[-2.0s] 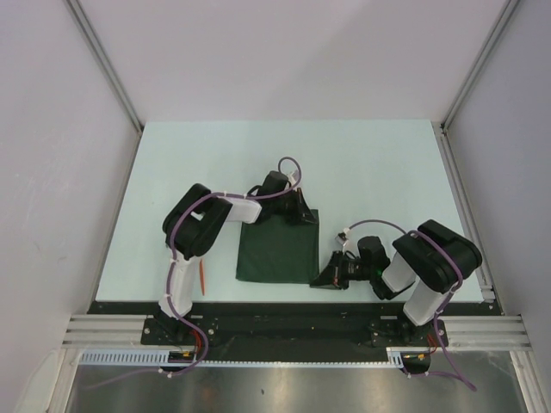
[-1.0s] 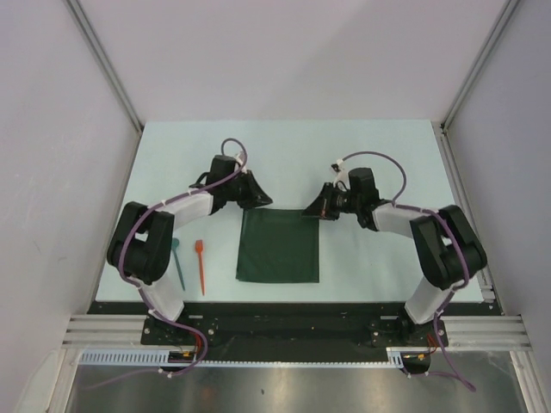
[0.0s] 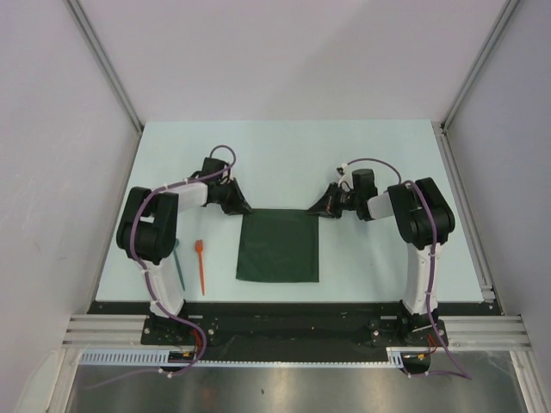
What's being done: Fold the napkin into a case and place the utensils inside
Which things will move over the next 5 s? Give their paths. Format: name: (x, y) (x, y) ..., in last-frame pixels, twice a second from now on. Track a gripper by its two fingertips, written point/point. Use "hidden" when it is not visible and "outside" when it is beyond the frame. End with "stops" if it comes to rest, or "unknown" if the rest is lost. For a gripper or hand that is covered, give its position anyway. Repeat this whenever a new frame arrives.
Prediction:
dark green napkin: (279, 246) (276, 244) (275, 244) (275, 244) (278, 242) (295, 223) (304, 212) (310, 204) (313, 201) (303, 216) (300, 226)
robot's left gripper: (251, 211)/(251, 211) (237, 203)/(241, 202) (246, 195)/(255, 193) (249, 206)/(257, 204) (251, 204)/(260, 202) (253, 203)/(265, 200) (263, 221)/(280, 217) (268, 220)/(285, 217) (274, 224)/(280, 223) (274, 243)/(274, 243) (274, 264)/(274, 264)
robot's right gripper: (308, 211)/(308, 211) (314, 197)/(318, 200) (313, 230)/(320, 232) (310, 270)/(318, 271) (314, 275)/(314, 275) (341, 231)/(341, 231) (342, 169)/(349, 173) (355, 204)/(364, 208) (351, 221)/(360, 224) (353, 234)/(362, 238) (341, 244)/(348, 247)

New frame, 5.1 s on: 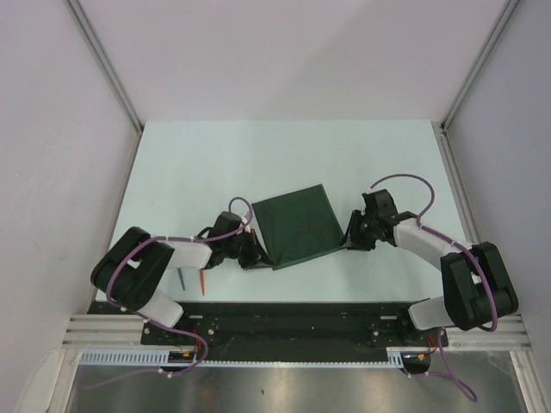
robot's left gripper: (274, 264)/(274, 264) (275, 265)/(275, 265) (275, 265)/(275, 265) (267, 268)/(275, 263) (253, 251)/(264, 246) (256, 237)/(261, 234) (254, 241)/(258, 238) (248, 245)/(253, 242) (248, 245)/(253, 242) (253, 226)/(262, 221) (256, 205)/(265, 201)
robot's right gripper: (341, 245)/(347, 247) (342, 245)/(348, 247) (345, 246)/(345, 246) (344, 241)/(344, 241) (325, 227)/(325, 227) (287, 214)/(287, 214) (270, 212)/(270, 212) (264, 208)/(264, 208) (261, 206)/(263, 206) (262, 191)/(268, 193) (312, 184)/(316, 186)

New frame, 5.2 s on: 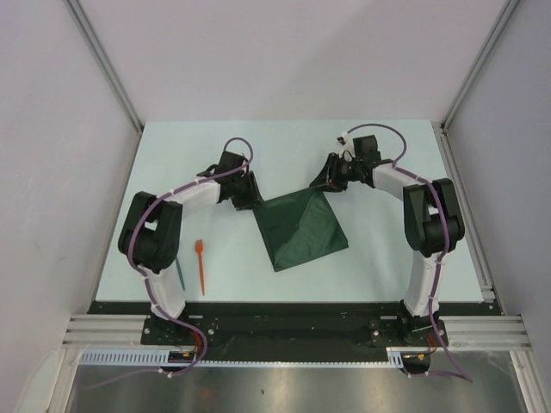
robot's left gripper: (255, 207)/(263, 204) (259, 202)/(264, 201) (260, 203)/(260, 203) (256, 203)/(256, 203) (253, 204)/(256, 203) (277, 211)/(277, 211) (280, 247)/(280, 247) (281, 259)/(281, 259) (282, 265)/(282, 265) stops
robot's right gripper: (311, 186)/(315, 188) (311, 188)/(314, 190) (311, 192)/(313, 193) (310, 190)/(312, 191) (311, 187)/(313, 188) (311, 189)/(312, 190) (310, 188)/(311, 189) (309, 189)/(311, 190) (309, 190)/(310, 191) (310, 183)/(314, 185) (293, 216)/(295, 217)

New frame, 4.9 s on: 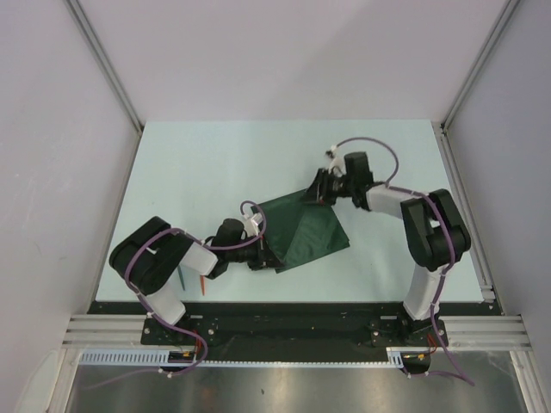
robot's left gripper: (284, 265)/(284, 265) (284, 265)/(284, 265) (284, 265)/(284, 265) (285, 265)/(285, 265) (285, 265)/(285, 265) (281, 258)/(285, 257) (273, 242)/(278, 240) (269, 239)/(274, 238) (259, 238)/(267, 235) (256, 233)/(267, 228) (252, 232)/(264, 226)
robot's right gripper: (298, 201)/(301, 202) (287, 238)/(287, 238) (290, 231)/(290, 231) (292, 217)/(292, 217) (302, 212)/(303, 213) (323, 218)/(325, 219) (315, 244)/(320, 244) (315, 244)/(323, 243) (318, 250)/(327, 249) (303, 253)/(314, 251) (303, 257)/(313, 254)

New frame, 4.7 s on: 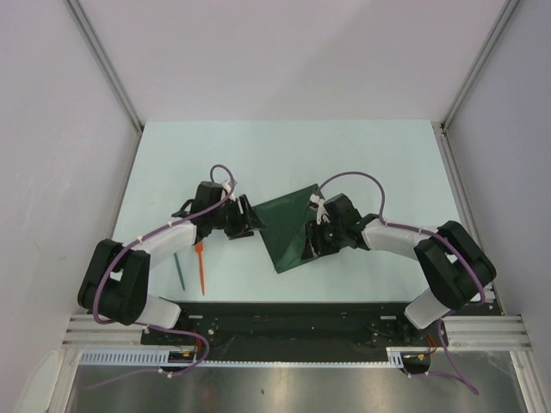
robot's left gripper: (254, 232)/(265, 227) (252, 232)/(263, 226) (249, 231)/(261, 225) (249, 235)/(261, 228) (249, 225)/(261, 217) (254, 219)/(264, 213) (255, 218)/(260, 215) (255, 218)/(259, 215) (255, 218)/(259, 215) (249, 221)/(262, 213) (251, 225)/(264, 216)
robot's right gripper: (303, 257)/(313, 255) (300, 251)/(310, 249) (301, 263)/(311, 260) (307, 243)/(322, 240) (291, 231)/(315, 217) (274, 248)/(289, 236) (270, 264)/(277, 257) (268, 272)/(277, 263) (274, 270)/(282, 262) (279, 261)/(279, 261) (286, 254)/(286, 254)

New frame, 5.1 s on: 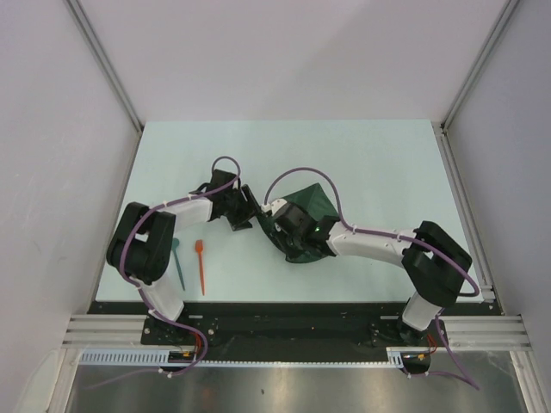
dark green napkin: (302, 225) (303, 227) (303, 226) (303, 226) (291, 235) (206, 223) (236, 231) (269, 239) (280, 244) stops
robot's left gripper: (252, 225)/(265, 216) (257, 225)/(269, 215) (258, 222)/(269, 214) (261, 218)/(261, 218) (248, 211)/(248, 211) (196, 179)/(196, 179) (264, 205)/(264, 205) (303, 203)/(303, 203) (300, 175)/(320, 170) (287, 231)/(300, 232) (304, 269)/(318, 276)
robot's right gripper: (286, 251)/(286, 251) (288, 257)/(288, 257) (287, 254)/(287, 254) (287, 253)/(287, 253) (267, 260)/(267, 260) (196, 248)/(196, 248) (273, 260)/(273, 260) (307, 256)/(307, 256) (327, 262)/(340, 264) (325, 247)/(328, 248) (323, 272)/(326, 273)

